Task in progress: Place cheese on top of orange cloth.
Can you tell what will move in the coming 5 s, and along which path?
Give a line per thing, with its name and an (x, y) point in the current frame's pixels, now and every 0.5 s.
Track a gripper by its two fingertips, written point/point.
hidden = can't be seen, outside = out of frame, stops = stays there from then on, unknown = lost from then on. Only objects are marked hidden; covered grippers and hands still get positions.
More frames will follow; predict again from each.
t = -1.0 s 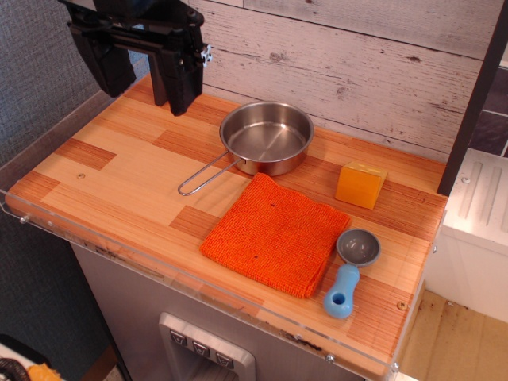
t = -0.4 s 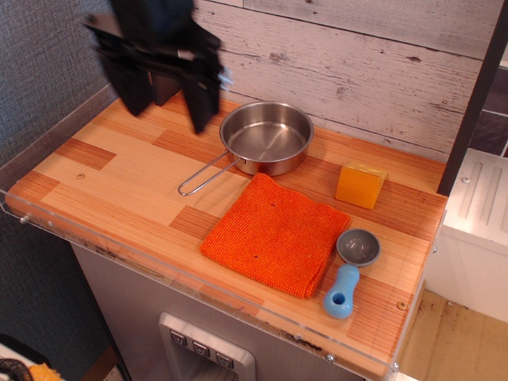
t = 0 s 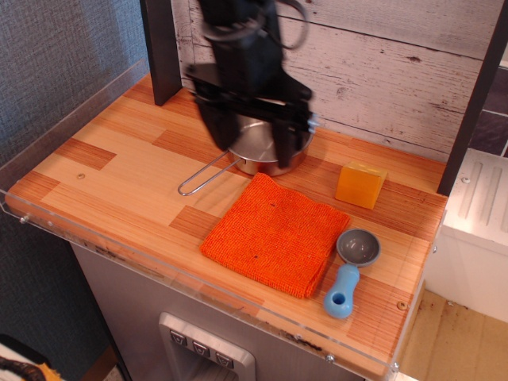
yellow cheese wedge: (361, 184) (361, 184) (361, 184) (362, 190) (360, 189) (360, 189) (360, 189) (360, 189) (360, 189) (355, 188) (359, 123)
black robot gripper: (224, 149)/(284, 167) (289, 142)/(350, 154) (347, 151)/(409, 162) (352, 173)/(410, 187) (347, 167)/(405, 183) (348, 162)/(407, 177) (337, 170)/(397, 186) (331, 177)/(390, 193) (325, 183)/(383, 200) (325, 199)/(375, 215) (329, 135)/(383, 149)

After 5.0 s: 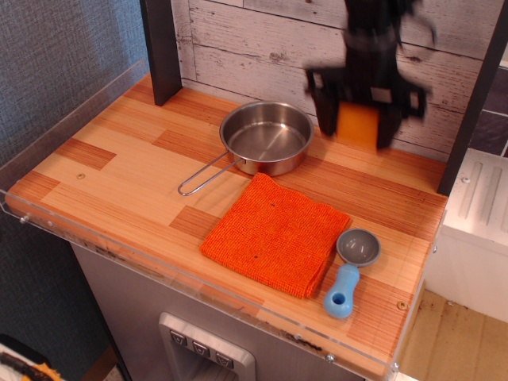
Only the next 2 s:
yellow cheese wedge: (359, 123) (296, 157) (261, 190) (260, 236) (257, 241)
black robot gripper: (329, 135)/(383, 149) (266, 173)/(320, 192) (233, 205)/(283, 226) (222, 207)/(277, 232) (221, 190)/(279, 216)

